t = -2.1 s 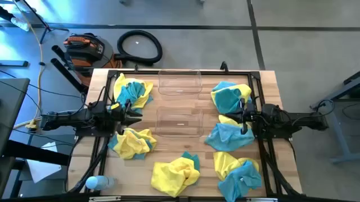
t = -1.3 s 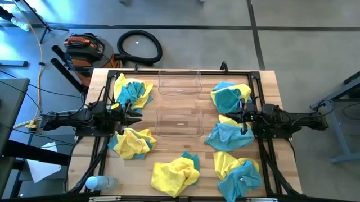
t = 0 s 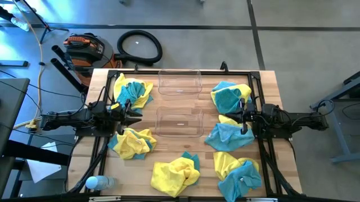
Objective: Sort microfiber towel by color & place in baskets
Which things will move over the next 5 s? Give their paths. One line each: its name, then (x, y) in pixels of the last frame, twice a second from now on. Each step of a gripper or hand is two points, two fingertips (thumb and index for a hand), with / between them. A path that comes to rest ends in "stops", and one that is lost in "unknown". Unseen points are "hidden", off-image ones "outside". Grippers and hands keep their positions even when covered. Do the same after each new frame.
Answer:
teal towel: (228, 100) (228, 100) (228, 100) (228, 100) (228, 100) (228, 100) (228, 100) (228, 101) (230, 99) (232, 94) (213, 105)
robot's right gripper: (225, 115)/(225, 115) (225, 115)/(225, 115) (225, 115)/(225, 115) (225, 115)/(225, 115) (229, 103)/(229, 103) (233, 84)/(234, 83) (234, 94)/(239, 91) (226, 103)/(233, 101) (228, 105)/(229, 105) (234, 94)/(235, 94) (209, 99)/(209, 99)

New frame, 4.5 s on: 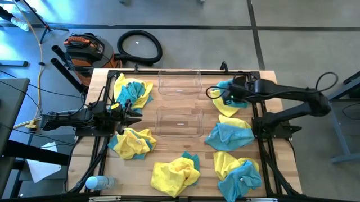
teal towel: (232, 94) (213, 105) (193, 117) (181, 125) stops
robot's left gripper: (143, 116)/(142, 120) (143, 116)/(142, 120) (143, 116)/(142, 120) (143, 116)/(142, 120) (143, 116)/(142, 120) (143, 116)/(142, 120) (143, 116)/(142, 120) (143, 116)/(142, 120) (143, 114)/(142, 117) (143, 106)/(143, 109) (133, 90)/(134, 91)
robot's right gripper: (234, 94)/(235, 94) (209, 99)/(209, 99) (183, 116)/(183, 116) (180, 124)/(180, 124) (180, 128)/(182, 126) (175, 124)/(177, 121) (188, 122)/(189, 121) (207, 126)/(207, 126) (215, 126)/(215, 126) stops

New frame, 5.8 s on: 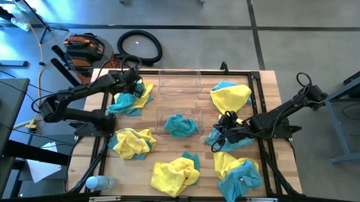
teal towel: (128, 97) (128, 97) (128, 97) (133, 94) (146, 94) (168, 106) (179, 121) (178, 125) stops
robot's left gripper: (130, 86)/(133, 87) (129, 91)/(135, 93) (133, 95)/(133, 96) (133, 91)/(133, 91) (143, 88)/(143, 88) (167, 108)/(167, 108) (179, 122)/(179, 122) (182, 128)/(182, 128) (182, 126)/(183, 128) (184, 122)/(185, 126) (177, 119)/(177, 124)

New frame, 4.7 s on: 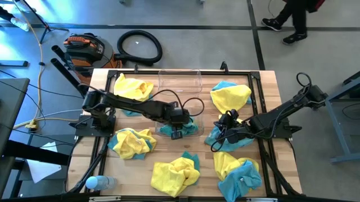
yellow towel: (130, 144) (130, 144) (130, 144) (130, 144) (129, 145) (130, 145) (137, 126) (160, 89) (179, 73) (181, 82) (182, 88)
robot's left gripper: (181, 120)/(182, 124) (168, 117)/(168, 121) (138, 126)/(138, 130) (130, 135)/(131, 139) (126, 138)/(127, 142) (126, 139)/(126, 139) (134, 115)/(134, 115) (155, 76)/(155, 76) (174, 58)/(174, 58) (181, 75)/(181, 75) (180, 86)/(181, 87)

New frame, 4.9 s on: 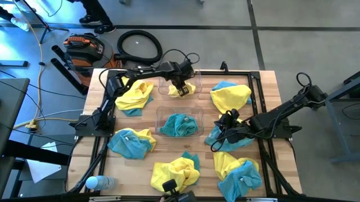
light blue towel: (229, 137) (229, 137) (229, 137) (229, 137) (229, 137) (229, 137) (229, 137) (229, 137) (228, 136) (226, 127) (206, 112)
human hand: outside outside outside outside outside outside outside (38, 26)/(35, 29) (18, 29)/(15, 33) outside (34, 117)/(32, 121)
robot's left gripper: (181, 85)/(181, 86) (179, 84)/(181, 87) (177, 81)/(178, 85) (156, 97)/(158, 102) (147, 106)/(148, 111) (145, 110)/(146, 115) stops
robot's right gripper: (215, 123)/(215, 123) (215, 122)/(215, 122) (215, 122)/(215, 122) (215, 123)/(215, 123) (214, 126)/(214, 126) (230, 126)/(230, 126) (236, 134)/(238, 132) (235, 141)/(240, 136) (236, 138)/(236, 138) (227, 119)/(227, 119) (210, 103)/(210, 103)

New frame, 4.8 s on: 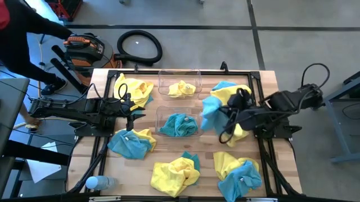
light blue towel: (215, 115) (191, 107) (190, 114) (186, 121) stops
human hand: (39, 121)/(37, 126) (27, 110)/(24, 114) (30, 95)/(27, 99) (30, 95)/(27, 99) (30, 95)/(27, 99) (33, 86)/(31, 91) (37, 78)/(35, 82) (45, 45)/(43, 49) (53, 4)/(52, 7) outside outside
robot's left gripper: (145, 110)/(146, 115) (145, 110)/(146, 115) (145, 110)/(146, 115) (145, 110)/(146, 115) (145, 110)/(146, 115) (145, 110)/(146, 115) (145, 110)/(146, 115) (145, 110)/(146, 115) (157, 118)/(158, 123) (172, 142)/(171, 148) (179, 165)/(177, 171)
robot's right gripper: (219, 108)/(219, 108) (200, 100)/(200, 100) (192, 110)/(192, 110) (191, 121)/(191, 121) (180, 124)/(180, 124) (176, 127)/(177, 125) (177, 121)/(178, 117) (201, 118)/(202, 117) (218, 127)/(219, 126) stops

